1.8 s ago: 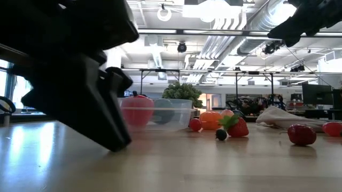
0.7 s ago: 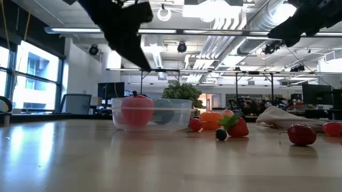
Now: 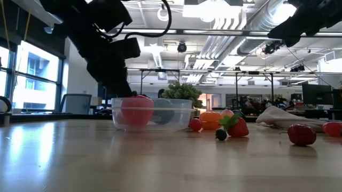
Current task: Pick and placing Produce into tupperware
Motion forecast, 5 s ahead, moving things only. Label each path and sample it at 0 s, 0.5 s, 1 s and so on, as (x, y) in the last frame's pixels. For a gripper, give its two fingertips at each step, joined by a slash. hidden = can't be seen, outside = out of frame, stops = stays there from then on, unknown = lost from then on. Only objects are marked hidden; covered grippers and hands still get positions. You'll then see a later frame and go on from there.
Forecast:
robot's left gripper: (135, 99)/(135, 99) (136, 98)/(136, 98) (136, 98)/(136, 98) (140, 89)/(141, 88) (134, 24)/(133, 19) (108, 46)/(107, 43) (96, 65)/(95, 64) (91, 48)/(90, 46) (77, 36)/(75, 33) stops
robot's right gripper: (270, 35)/(268, 37) (270, 35)/(268, 37) (270, 35)/(268, 37) (270, 35)/(268, 37) (270, 35)/(268, 37) (270, 35)/(268, 37) (270, 35)/(268, 37) (270, 35)/(268, 37) (269, 32)/(267, 35) (245, 32)/(244, 35) (283, 72)/(283, 75)

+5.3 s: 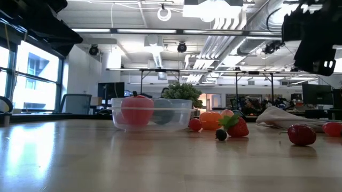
robot's right gripper: (297, 61)/(297, 65) (290, 24)/(288, 30) outside (308, 45)/(308, 49) outside (333, 115)/(334, 112) (327, 124)/(328, 120) (335, 135)/(335, 132) (341, 140)/(341, 136) outside outside

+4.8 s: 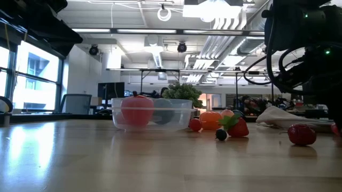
red radish: (339, 129) (340, 129) (330, 121) (257, 61) (190, 18) (168, 64) (151, 95) (146, 98) (144, 98) (142, 98) hidden
robot's right gripper: outside outside (337, 136)/(337, 134) (267, 86)/(268, 87) (179, 8)/(180, 13) (151, 85)/(153, 87) (145, 94)/(148, 96) (140, 96)/(143, 98) (140, 95)/(142, 97) (137, 92)/(140, 95) (134, 89)/(138, 93)

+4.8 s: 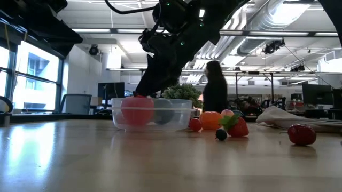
clear plastic tupperware: (152, 115) (152, 115) (152, 115) (151, 115) (150, 115) (145, 114) stops
red apple: (137, 110) (137, 110) (137, 110) (137, 110) (136, 110) (130, 110) stops
robot's right gripper: (137, 92)/(140, 95) (140, 64)/(144, 69) (190, 29)/(192, 35) (196, 92)/(199, 94) (190, 109)/(193, 110) (181, 95)/(182, 99) (187, 88)/(189, 92) (235, 76)/(236, 83) (229, 80)/(230, 84) (239, 108)/(239, 109) (231, 130)/(232, 129)

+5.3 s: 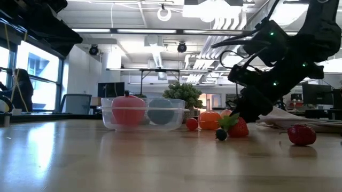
small orange pumpkin: (209, 121) (207, 121) (206, 121) (205, 121) (205, 121) (205, 121) (210, 121) (215, 121) (217, 103) (187, 68) (153, 67)
robot's right gripper: (220, 132)/(222, 131) (217, 131)/(220, 131) (212, 127)/(215, 127) (201, 127)/(204, 126) (197, 137)/(201, 134) (200, 139)/(204, 138) (206, 138)/(209, 136) (209, 133)/(212, 132) (206, 111)/(208, 112) (177, 57)/(178, 65) (134, 71)/(137, 78)

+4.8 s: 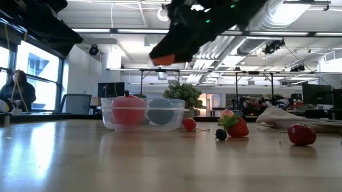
small orange pumpkin: (162, 56) (139, 84) (135, 97) (136, 103) stops
robot's right gripper: (150, 57)/(153, 64) (124, 93)/(129, 97) (123, 99)/(127, 103) (124, 101)/(130, 104) (125, 91)/(130, 95) (172, 72)/(175, 76) (212, 98)/(216, 97) (215, 104)/(218, 106) (213, 106)/(213, 105) (195, 128)/(197, 125) (190, 130)/(192, 128)

